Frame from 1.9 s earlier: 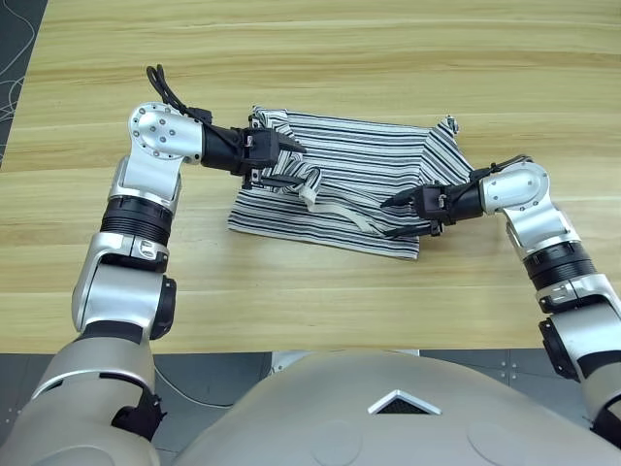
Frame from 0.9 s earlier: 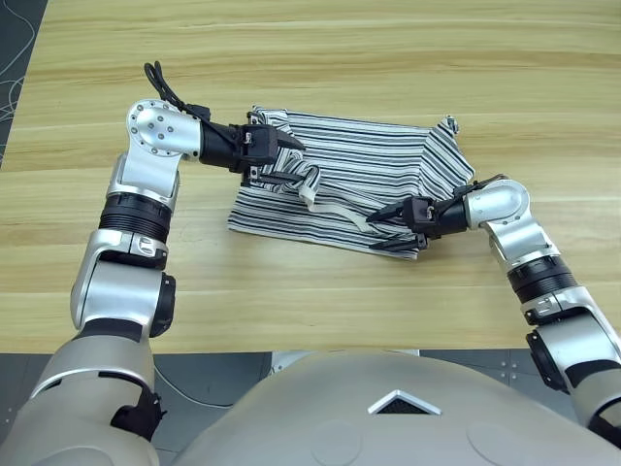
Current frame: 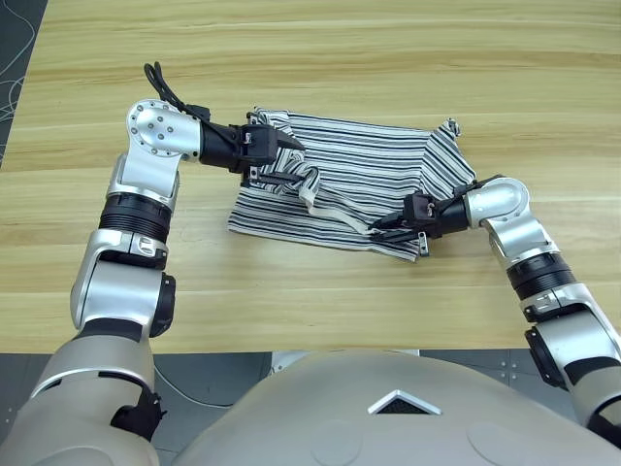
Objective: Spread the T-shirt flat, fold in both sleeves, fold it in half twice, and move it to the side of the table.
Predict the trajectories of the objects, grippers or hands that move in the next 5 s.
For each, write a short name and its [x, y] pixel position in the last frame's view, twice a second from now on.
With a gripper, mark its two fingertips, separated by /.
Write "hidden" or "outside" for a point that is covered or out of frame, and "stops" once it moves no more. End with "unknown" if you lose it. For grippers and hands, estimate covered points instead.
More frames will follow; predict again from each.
black and white striped T-shirt: [349, 183] [349, 182] [349, 182] [349, 182] [349, 182] [349, 182] [349, 182] [349, 182] [345, 182] [343, 211] [338, 229]
left gripper: [306, 149]/[306, 179] [307, 147]/[306, 177] [306, 151]/[306, 174] [303, 158]/[303, 175] [301, 165]/[300, 177] [299, 172]/[298, 179] [299, 172]/[298, 179] [298, 174]/[297, 181] [286, 183]/[282, 191] [266, 186]/[263, 195] [255, 179]/[252, 189]
right gripper: [368, 227]/[369, 238] [372, 221]/[371, 232] [373, 217]/[372, 228] [371, 217]/[371, 228] [370, 217]/[370, 228] [369, 217]/[369, 228] [368, 210]/[368, 226] [372, 212]/[372, 219] [399, 194]/[398, 203] [415, 195]/[415, 204] [422, 189]/[422, 199]

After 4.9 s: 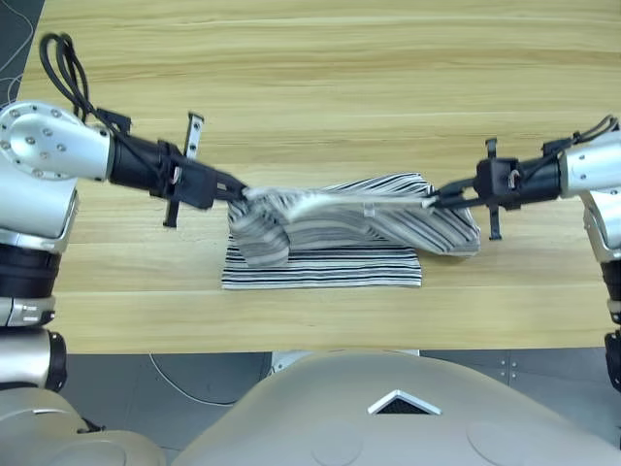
black and white striped T-shirt: [342, 234] [326, 207] [310, 179] [306, 171] [319, 190] [325, 202] [321, 208] [323, 214] [327, 214] stops
left gripper: [250, 189]/[247, 198] [272, 136]/[273, 154] [294, 82]/[298, 111] [310, 84]/[313, 115] [320, 170]/[313, 193] [323, 226]/[310, 242] [321, 237]/[308, 253] [324, 248]/[313, 263] [325, 217]/[317, 234] [314, 132]/[312, 158] [283, 114]/[285, 134]
right gripper: [428, 196]/[428, 205] [400, 161]/[399, 174] [371, 126]/[370, 143] [360, 130]/[360, 149] [373, 191]/[378, 211] [372, 182]/[375, 206] [354, 123]/[352, 149] [391, 89]/[387, 112] [435, 43]/[427, 64] [392, 101]/[381, 121] [389, 132]/[379, 152]

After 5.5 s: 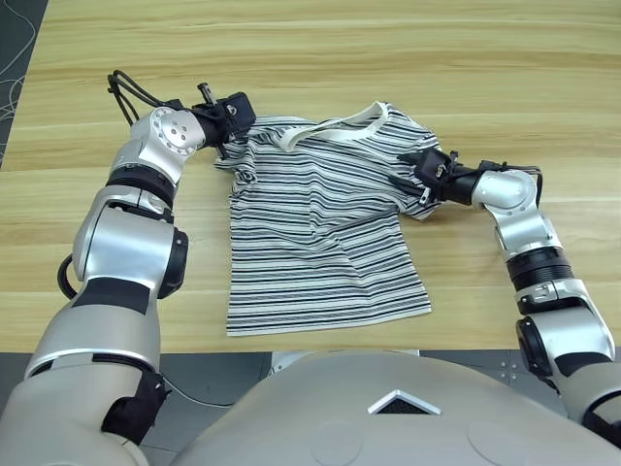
black and white striped T-shirt: [328, 218] [332, 216] [334, 216] [336, 215] [337, 216] [340, 220] [338, 217] [335, 215] [328, 211] [318, 205] [311, 202]
left gripper: [246, 113]/[252, 123] [166, 49]/[182, 70] [262, 79]/[270, 104] [331, 120]/[332, 146] [303, 192]/[299, 209] [309, 198]/[303, 218] [290, 117]/[293, 137] [260, 116]/[266, 125] [248, 115]/[253, 124] [230, 115]/[235, 123] [146, 47]/[179, 75]
right gripper: [397, 157]/[387, 177] [407, 147]/[398, 169] [387, 103]/[377, 126] [372, 76]/[361, 101] [377, 115]/[372, 134] [392, 107]/[389, 119] [386, 92]/[377, 120] [404, 116]/[394, 143] [409, 120]/[398, 146] [402, 131]/[392, 155] [394, 134]/[385, 158]

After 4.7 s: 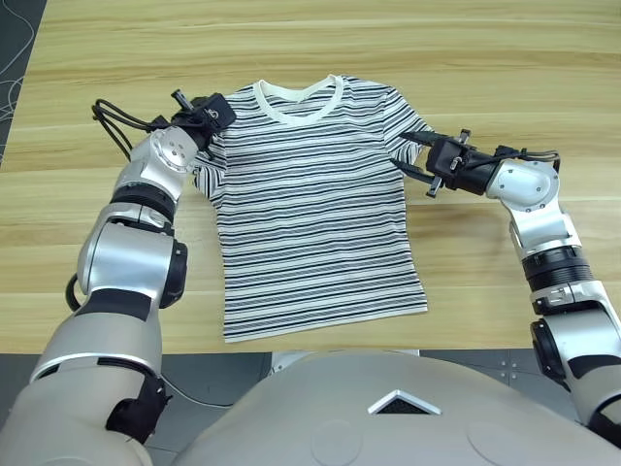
left gripper: [222, 115]/[227, 122] [161, 78]/[182, 106] [192, 138]/[193, 162] [203, 150]/[203, 168] [200, 135]/[200, 148] [197, 121]/[198, 128] [247, 117]/[248, 123] [296, 126]/[294, 134] [269, 107]/[271, 117] [107, 32]/[139, 31] [101, 46]/[131, 44]
right gripper: [399, 135]/[389, 159] [395, 132]/[385, 157] [396, 130]/[385, 154] [396, 131]/[385, 154] [395, 130]/[384, 154] [394, 129]/[383, 153] [394, 127]/[383, 151] [397, 120]/[385, 145] [402, 108]/[394, 131] [405, 115]/[412, 127] [405, 121]/[412, 133]

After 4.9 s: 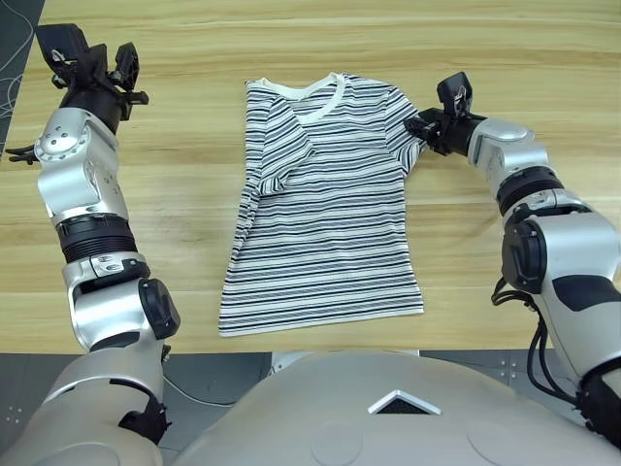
left gripper: [100, 46]/[130, 44] [104, 46]/[134, 45] [109, 49]/[139, 48] [110, 49]/[139, 48] [125, 42]/[153, 41] [145, 34]/[172, 34] [147, 39]/[174, 38] [150, 44]/[176, 43] [152, 48]/[179, 47] [154, 49]/[180, 48] [159, 48]/[185, 49]
right gripper: [404, 121]/[410, 133] [409, 123]/[415, 134] [406, 130]/[412, 138] [408, 128]/[410, 134] [397, 111]/[399, 116] [356, 116]/[357, 122] [335, 117]/[332, 128] [335, 118]/[329, 133] [419, 120]/[409, 135] [386, 143]/[383, 160] [386, 154]/[378, 171]

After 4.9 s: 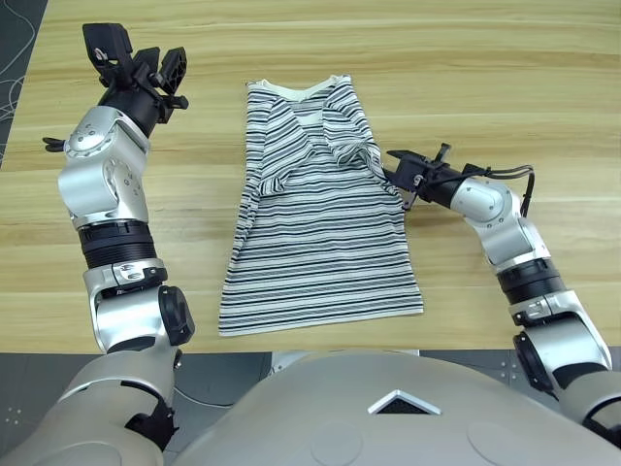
black and white striped T-shirt: [317, 212] [318, 212] [318, 212] [319, 212] [321, 212] [322, 212] [323, 212] [322, 205] [323, 197] [331, 189] [335, 180]
left gripper: [156, 48]/[182, 48] [172, 50]/[197, 53] [208, 163]/[208, 172] [235, 244]/[221, 257] [251, 276]/[236, 289] [261, 296]/[247, 308] [262, 297]/[251, 307] [263, 280]/[257, 287] [266, 256]/[264, 262] [270, 223]/[267, 231] [254, 186]/[251, 193]
right gripper: [386, 152]/[378, 169] [385, 162]/[378, 180] [423, 211]/[423, 226] [440, 247]/[444, 259] [423, 264]/[429, 273] [412, 278]/[419, 285] [407, 289]/[417, 295] [406, 285]/[414, 291] [411, 273]/[416, 278] [434, 236]/[438, 243] [442, 181]/[442, 189]

